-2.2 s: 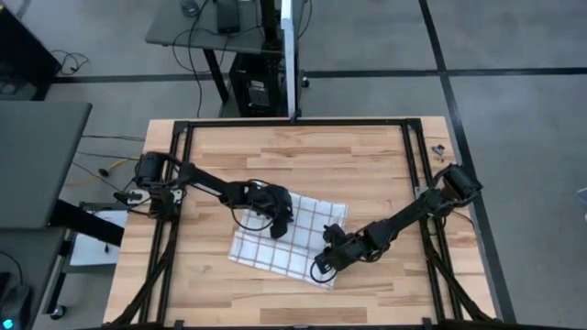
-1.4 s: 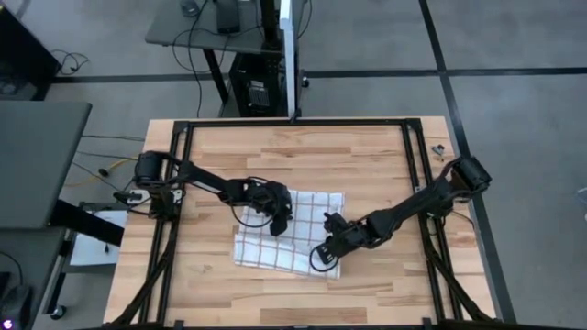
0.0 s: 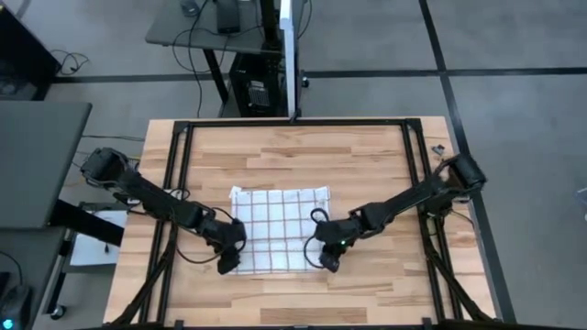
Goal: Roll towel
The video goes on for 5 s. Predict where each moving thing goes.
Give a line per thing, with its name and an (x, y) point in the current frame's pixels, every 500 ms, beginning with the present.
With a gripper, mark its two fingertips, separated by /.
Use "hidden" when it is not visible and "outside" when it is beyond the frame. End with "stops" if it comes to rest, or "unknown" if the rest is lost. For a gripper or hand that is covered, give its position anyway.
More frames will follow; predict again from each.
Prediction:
white checked towel: (281, 231) (281, 231) (281, 231) (281, 231) (281, 231) (281, 230) (281, 230) (280, 228) (278, 230) (276, 246) (274, 258)
robot's left gripper: (240, 260)/(241, 264) (261, 250)/(260, 255) (252, 251)/(250, 266) (251, 273)/(250, 286) (249, 269)/(250, 280) (250, 256)/(252, 267) (250, 257)/(252, 267) (250, 256)/(252, 267) (249, 258)/(250, 262) (244, 293)/(244, 293) (238, 297)/(238, 297)
robot's right gripper: (320, 259)/(320, 259) (308, 252)/(308, 251) (328, 271)/(328, 258) (328, 275)/(330, 263) (324, 276)/(327, 264) (325, 276)/(326, 264) (321, 276)/(321, 265) (317, 261)/(316, 251) (317, 260)/(317, 255) (321, 283)/(321, 282) (323, 301)/(323, 301)

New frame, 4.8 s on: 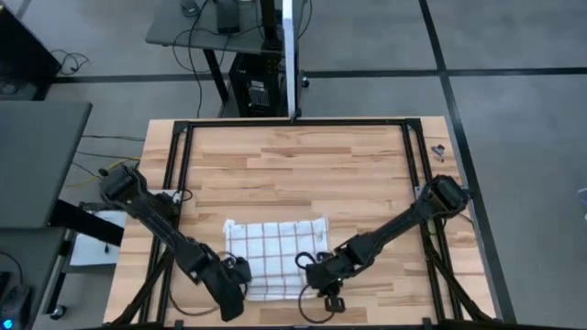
white checked towel: (275, 260) (273, 254) (273, 250) (275, 246) (275, 243) (275, 243) (279, 241) stops
robot's left gripper: (239, 303)/(239, 303) (232, 282)/(232, 282) (236, 269)/(236, 269) (237, 257)/(238, 261) (236, 232)/(237, 239) (229, 253)/(230, 260) (230, 236)/(232, 242) (239, 242)/(240, 249) (239, 249)/(239, 255) (237, 252)/(237, 258) (238, 253)/(239, 260)
robot's right gripper: (323, 299)/(323, 298) (315, 287)/(315, 287) (313, 266)/(313, 266) (312, 259)/(313, 254) (307, 239)/(308, 232) (305, 265)/(305, 265) (317, 267)/(317, 267) (306, 255)/(306, 255) (287, 256)/(287, 256) (285, 223)/(285, 223) (289, 224)/(289, 224)

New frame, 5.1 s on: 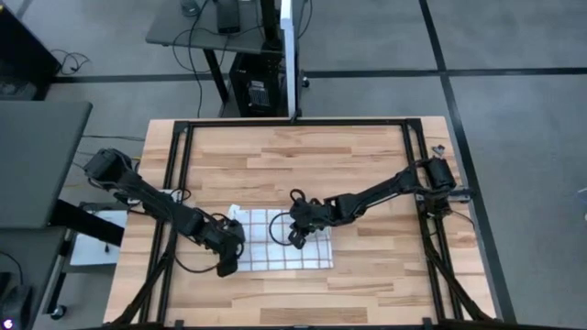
white checked towel: (280, 239) (282, 237) (283, 240) (283, 242) (283, 243) (282, 243) (283, 245) (288, 250) (290, 251) (285, 248) (281, 244)
robot's left gripper: (239, 251)/(240, 258) (242, 246)/(243, 253) (243, 242)/(245, 249) (243, 241)/(245, 248) (243, 243)/(244, 250) (245, 236)/(246, 244) (244, 218)/(245, 229) (239, 228)/(243, 237) (259, 230)/(261, 239) (259, 220)/(262, 229) (243, 217)/(248, 226)
robot's right gripper: (290, 226)/(290, 226) (299, 231)/(299, 231) (297, 233)/(297, 233) (300, 236)/(300, 236) (303, 233)/(303, 233) (304, 265)/(305, 264) (301, 276)/(303, 270) (319, 284)/(321, 277) (322, 290)/(322, 283) (313, 277)/(316, 271) (316, 249)/(319, 243)

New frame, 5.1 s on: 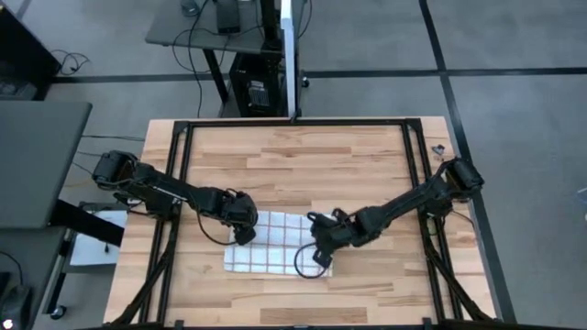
robot's left gripper: (243, 217)/(248, 226) (243, 217)/(249, 226) (243, 217)/(249, 226) (241, 217)/(246, 226) (241, 216)/(246, 226) (249, 219)/(252, 230) (242, 261)/(242, 271) (235, 259)/(236, 268) (239, 262)/(240, 270) (254, 261)/(252, 271) (244, 267)/(243, 284)
robot's right gripper: (315, 244)/(318, 237) (318, 248)/(320, 238) (318, 259)/(320, 246) (321, 275)/(322, 262) (316, 267)/(318, 255) (315, 261)/(316, 251) (321, 279)/(321, 279) (323, 273)/(323, 273) (322, 273)/(322, 273) (303, 271)/(301, 267) (326, 285)/(325, 269)

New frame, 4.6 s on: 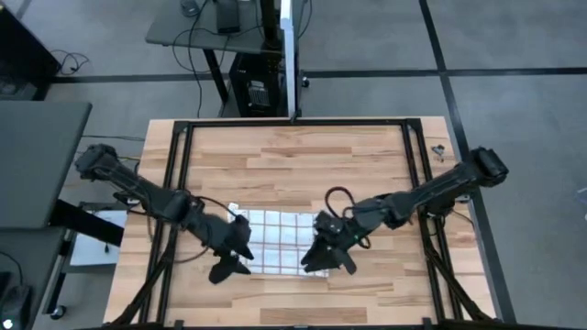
robot's left gripper: (253, 260)/(250, 272) (242, 269)/(241, 287) (241, 278)/(241, 295) (241, 266)/(244, 281) (242, 256)/(245, 270) (243, 254)/(246, 268) (243, 255)/(246, 268) (246, 250)/(248, 264) (245, 249)/(248, 258) (245, 275)/(245, 275) (241, 293)/(241, 293)
robot's right gripper: (307, 273)/(303, 267) (329, 282)/(328, 266) (318, 281)/(318, 266) (318, 284)/(320, 270) (318, 285)/(320, 270) (313, 279)/(315, 265) (314, 279)/(313, 265) (311, 262)/(312, 249) (312, 260)/(312, 249) (318, 274)/(318, 273) (319, 289)/(319, 289)

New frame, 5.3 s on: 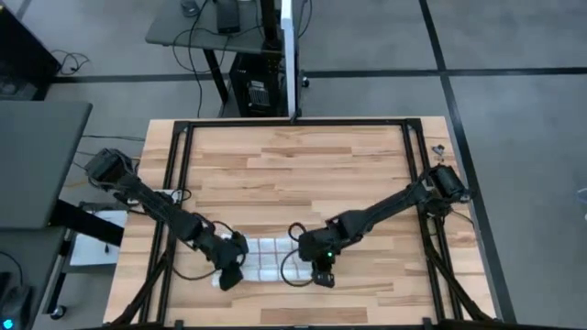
white checked towel: (271, 259) (273, 257) (275, 254) (276, 251) (277, 250) (284, 247) stops
robot's left gripper: (239, 281)/(239, 281) (241, 264)/(241, 264) (241, 257)/(242, 262) (240, 249)/(240, 255) (231, 260)/(232, 263) (233, 250)/(234, 253) (241, 253)/(241, 255) (255, 252)/(254, 259) (249, 254)/(249, 267) (251, 264)/(251, 276) (252, 256)/(252, 267)
robot's right gripper: (315, 277)/(315, 277) (312, 257)/(312, 257) (320, 256)/(321, 250) (314, 253)/(315, 246) (315, 269)/(315, 269) (331, 268)/(331, 268) (326, 266)/(326, 266) (307, 264)/(307, 261) (328, 281)/(327, 265) (326, 278)/(327, 264) (324, 275)/(326, 261)

